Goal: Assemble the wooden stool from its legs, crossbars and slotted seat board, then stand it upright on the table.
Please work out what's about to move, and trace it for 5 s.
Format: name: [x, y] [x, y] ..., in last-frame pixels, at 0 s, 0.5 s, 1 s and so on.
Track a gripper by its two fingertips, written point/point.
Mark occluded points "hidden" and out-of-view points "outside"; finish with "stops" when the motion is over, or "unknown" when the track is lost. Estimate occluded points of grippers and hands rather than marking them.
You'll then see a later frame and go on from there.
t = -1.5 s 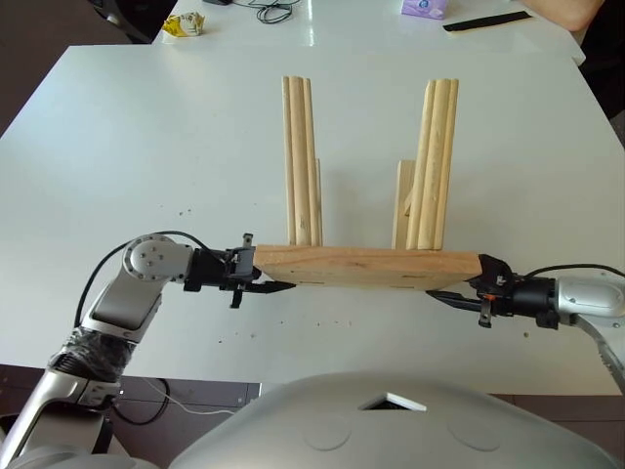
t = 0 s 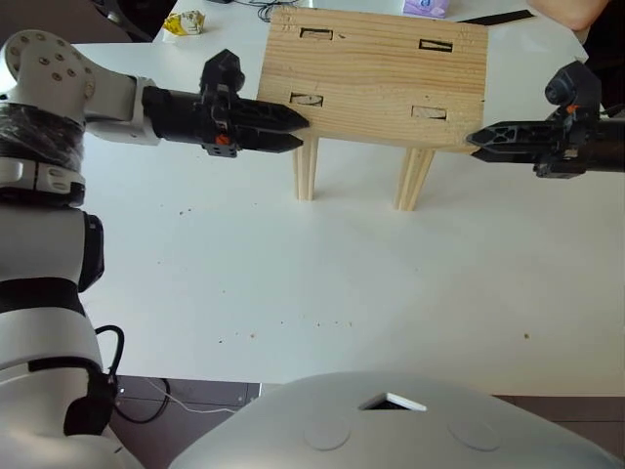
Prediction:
wooden stool: [369, 98] [362, 144] [333, 182] [333, 182] [334, 182] [340, 185] [348, 190] [355, 194] [381, 216] [420, 249] [379, 226]
left gripper: [310, 124]/[304, 143] [294, 196]/[281, 204] [270, 266]/[260, 238] [269, 274]/[264, 229] [288, 274]/[282, 231] [288, 266]/[282, 232] [282, 266]/[274, 236] [276, 266]/[267, 241] [268, 270]/[264, 259] [258, 277]/[266, 286] [271, 306]/[267, 290]
right gripper: [466, 138]/[471, 154] [457, 165]/[461, 177] [450, 196]/[460, 192] [431, 234]/[447, 211] [398, 246]/[411, 217] [392, 254]/[409, 228] [398, 271]/[417, 249] [405, 288]/[425, 271] [478, 295]/[479, 291] [595, 295]/[563, 311] [511, 292]/[490, 303]

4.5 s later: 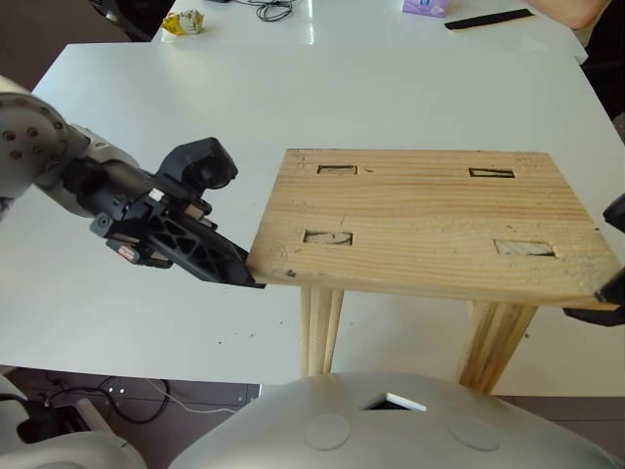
wooden stool: [420, 249] [379, 226] [363, 216] [358, 181] [355, 180] [331, 116] stops
left gripper: [258, 277]/[266, 286] [271, 306]/[267, 290] [270, 292]/[279, 284] [235, 311]/[243, 282] [299, 347]/[302, 312] [315, 256]/[302, 231] [285, 224]/[288, 207] [255, 192]/[274, 184] [225, 160]/[261, 161] [223, 158]/[259, 158] [222, 156]/[258, 156]
right gripper: [595, 295]/[563, 311] [511, 292]/[490, 303] [462, 300]/[442, 286] [445, 259]/[450, 248] [421, 275]/[428, 261] [382, 226]/[397, 219] [399, 207]/[422, 202] [417, 189]/[446, 184] [435, 171]/[470, 167] [440, 166]/[476, 163] [443, 163]/[479, 160]

